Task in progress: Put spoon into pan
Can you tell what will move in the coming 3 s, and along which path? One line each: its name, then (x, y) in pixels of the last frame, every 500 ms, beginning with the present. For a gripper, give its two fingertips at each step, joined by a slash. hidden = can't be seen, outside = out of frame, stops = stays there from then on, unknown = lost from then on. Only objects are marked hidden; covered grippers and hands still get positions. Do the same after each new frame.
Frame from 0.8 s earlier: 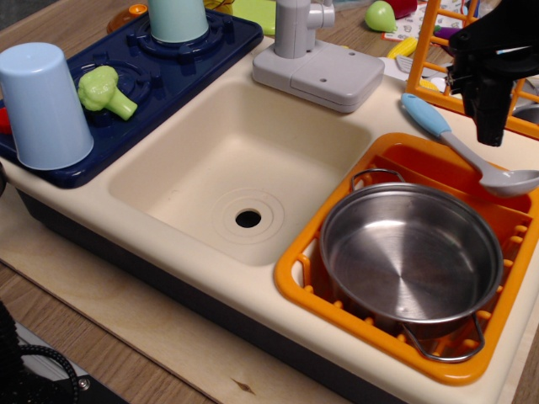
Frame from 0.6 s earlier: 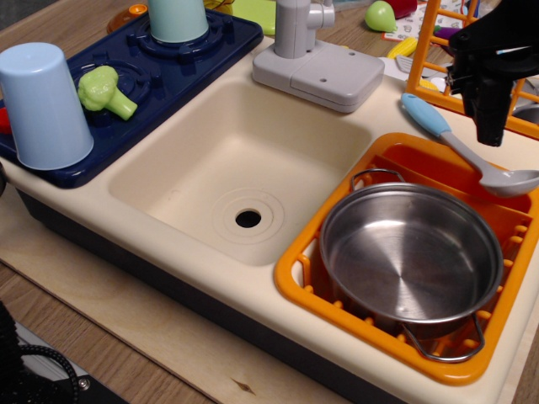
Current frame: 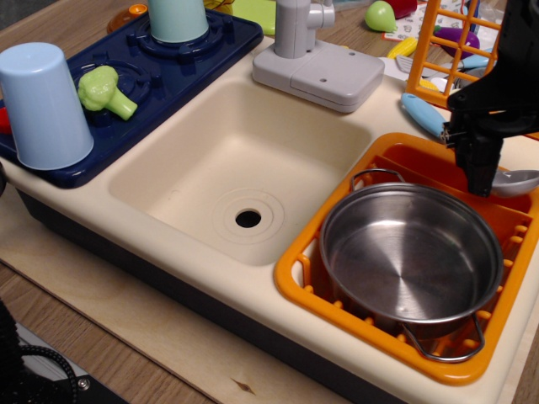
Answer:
gray spoon with blue handle: (472, 151) (469, 151) (469, 150) (468, 150) (465, 149) (412, 181) (371, 231)
black robot gripper: (480, 194)/(537, 163) (501, 204)/(537, 172) (490, 209)/(537, 174) (482, 207)/(537, 173) (486, 205)/(537, 179) (430, 242)/(512, 216) (374, 295)/(478, 258)

